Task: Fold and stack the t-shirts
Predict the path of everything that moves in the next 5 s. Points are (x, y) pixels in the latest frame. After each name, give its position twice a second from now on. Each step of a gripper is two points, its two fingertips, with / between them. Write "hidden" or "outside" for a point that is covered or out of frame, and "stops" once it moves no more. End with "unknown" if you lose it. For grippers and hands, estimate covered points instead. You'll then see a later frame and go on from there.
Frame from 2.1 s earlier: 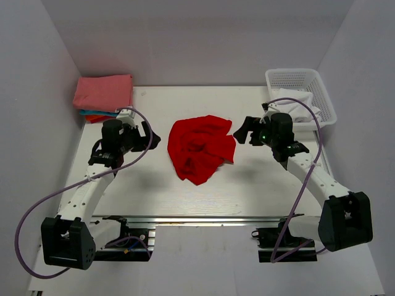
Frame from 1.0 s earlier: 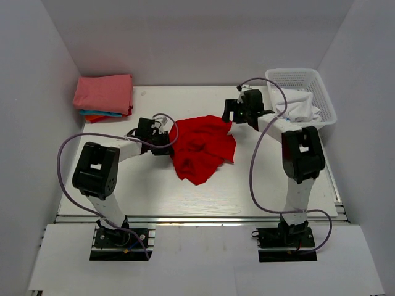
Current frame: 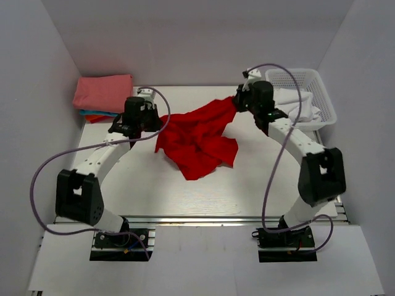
red t-shirt: (199, 137) (199, 120) (205, 125) (208, 167) (202, 163) (201, 147) (201, 137) (202, 133) stops
robot's left gripper: (162, 123)/(162, 123) (138, 94)/(138, 94) (103, 97)/(103, 97) (94, 116)/(94, 116) (125, 96)/(125, 96) (146, 106)/(146, 106) (153, 90)/(153, 90) (144, 92)/(162, 91) (142, 123)/(161, 120) (134, 182)/(151, 173) (138, 179)/(146, 174)
robot's right gripper: (233, 100)/(233, 100) (260, 73)/(260, 73) (311, 75)/(311, 75) (332, 102)/(332, 102) (271, 87)/(271, 87) (250, 94)/(250, 94) (244, 82)/(244, 82) (234, 87)/(251, 84) (238, 101)/(256, 101) (253, 140)/(270, 147) (256, 158)/(273, 166)

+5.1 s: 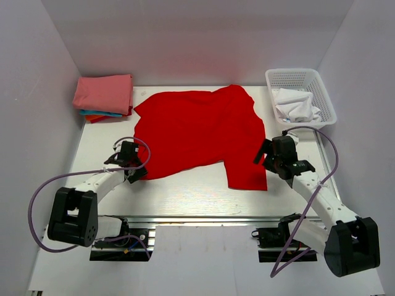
red t-shirt: (202, 133) (202, 133) (202, 133) (205, 124) (211, 115) (215, 126) (220, 151) (208, 159) (200, 154) (204, 139) (203, 137)
robot's left gripper: (138, 178)/(144, 174) (141, 175)/(141, 175) (142, 174)/(142, 174) (140, 146)/(140, 146) (117, 96)/(117, 96) (84, 86)/(84, 86) (64, 95)/(64, 95) (110, 80)/(110, 80) (136, 102)/(136, 102) (143, 96)/(143, 96) (142, 81)/(142, 81)
robot's right gripper: (256, 159)/(274, 166) (255, 176)/(271, 184) (257, 184)/(257, 184) (263, 141)/(263, 141) (295, 81)/(295, 81) (349, 54)/(349, 54) outside (308, 49)/(308, 49) (265, 74)/(265, 74) (257, 79)/(257, 79) (257, 86)/(257, 86)

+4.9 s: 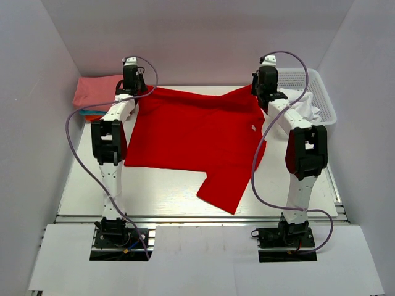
red t-shirt: (202, 138) (204, 136) (202, 141) (201, 143) (201, 143) (201, 143) (201, 145) (200, 147) (200, 147) (200, 147) (205, 151)
robot's left gripper: (142, 86)/(142, 86) (144, 82)/(144, 82) (139, 100)/(139, 100) (130, 111)/(142, 108) (135, 103)/(152, 99) (146, 108)/(161, 104) (140, 114)/(155, 109) (138, 118)/(154, 112) (138, 118)/(155, 113) (138, 160)/(154, 153) (144, 165)/(160, 158)
robot's right gripper: (257, 86)/(257, 86) (257, 85)/(257, 85) (257, 108)/(257, 108) (250, 133)/(260, 136) (246, 117)/(261, 121) (243, 119)/(254, 122) (252, 123)/(252, 123) (248, 120)/(256, 122) (235, 121)/(252, 122) (229, 157)/(246, 159) (238, 153)/(254, 158)

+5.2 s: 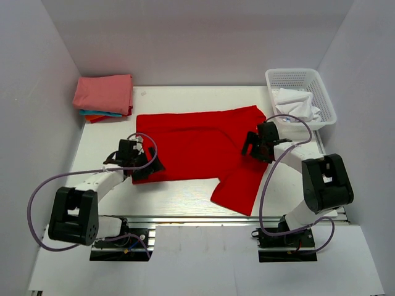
red t-shirt: (207, 152) (208, 152) (208, 152) (208, 152) (208, 152) (207, 152) (204, 148) (202, 143) (202, 138) (202, 134) (202, 131)
robot's left gripper: (148, 176)/(164, 169) (128, 178)/(146, 167) (133, 185)/(142, 179) (136, 181)/(136, 181) (136, 182)/(136, 182) (137, 181)/(137, 181) (139, 173)/(139, 173) (140, 156)/(140, 156) (136, 144)/(136, 144) (135, 138)/(135, 138) (129, 136)/(143, 126)
robot's right gripper: (243, 154)/(259, 159) (243, 148)/(261, 151) (241, 167)/(260, 169) (238, 185)/(256, 184) (235, 208)/(253, 205) (242, 210)/(247, 210) (233, 190)/(233, 190) (238, 149)/(238, 149) (242, 127)/(242, 127) (241, 114)/(241, 114) (234, 102)/(246, 103)

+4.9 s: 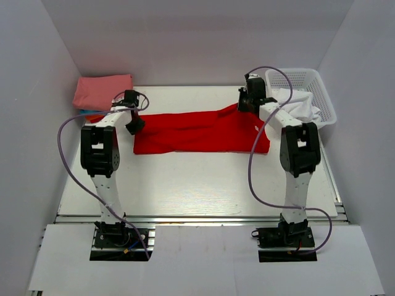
red t-shirt: (202, 131) (202, 131) (201, 132) (197, 134) (193, 147) (196, 157) (197, 157) (199, 155) (200, 149) (202, 140) (202, 138)
robot's left gripper: (134, 134)/(140, 130) (126, 130)/(142, 120) (144, 140)/(160, 132) (147, 170)/(163, 163) (184, 202)/(196, 197) (207, 209)/(220, 208) (188, 176)/(208, 181) (145, 159)/(167, 154) (146, 156)/(166, 151) (153, 147)/(172, 144) (178, 187)/(196, 191)
robot's right gripper: (238, 107)/(240, 107) (232, 107)/(249, 109) (232, 135)/(247, 139) (223, 116)/(237, 121) (209, 108)/(221, 111) (203, 110)/(215, 111) (206, 112)/(219, 112) (202, 139)/(218, 138) (201, 135)/(217, 136) (201, 128)/(216, 128) (223, 155)/(240, 156)

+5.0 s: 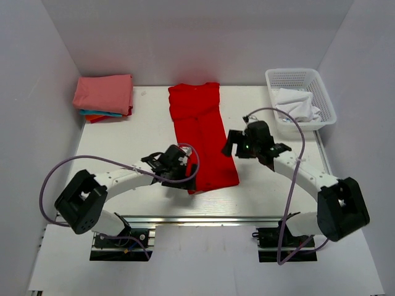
red t-shirt: (202, 138) (202, 138) (202, 141) (201, 144) (200, 136) (199, 128) (198, 125) stops
robot's left gripper: (177, 186)/(195, 189) (185, 189)/(195, 191) (193, 190)/(193, 190) (189, 201)/(189, 201) (189, 172)/(189, 172) (179, 143)/(179, 143) (179, 126)/(179, 126) (173, 125)/(176, 124) (156, 113)/(174, 110) (171, 150)/(188, 149) (175, 154)/(190, 154)
robot's right gripper: (222, 151)/(238, 152) (230, 175)/(246, 176) (234, 182)/(234, 182) (233, 191)/(233, 191) (227, 168)/(227, 168) (221, 135)/(221, 135) (219, 119)/(219, 119) (217, 119)/(217, 119) (213, 108)/(227, 111) (219, 139)/(232, 142) (221, 146)/(229, 149)

